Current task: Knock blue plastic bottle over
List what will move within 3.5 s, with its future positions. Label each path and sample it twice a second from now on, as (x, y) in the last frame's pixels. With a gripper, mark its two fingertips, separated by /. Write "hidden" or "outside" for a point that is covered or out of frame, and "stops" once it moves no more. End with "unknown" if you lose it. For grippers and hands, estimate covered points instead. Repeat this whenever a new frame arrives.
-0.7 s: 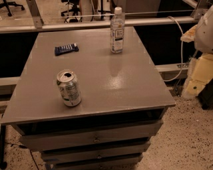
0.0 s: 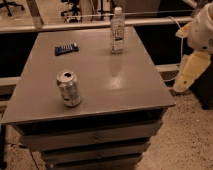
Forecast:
clear plastic bottle with white cap: (117, 31) (117, 31) (117, 31) (117, 31) (117, 31) (109, 38) (101, 46) (96, 50)
robot gripper: (178, 89)/(176, 34) (155, 69)/(159, 23) (132, 49)/(141, 12) (122, 43)/(132, 13) (114, 41)/(122, 16) (112, 45)/(118, 19) (111, 48)/(113, 23) (110, 50)/(110, 25)

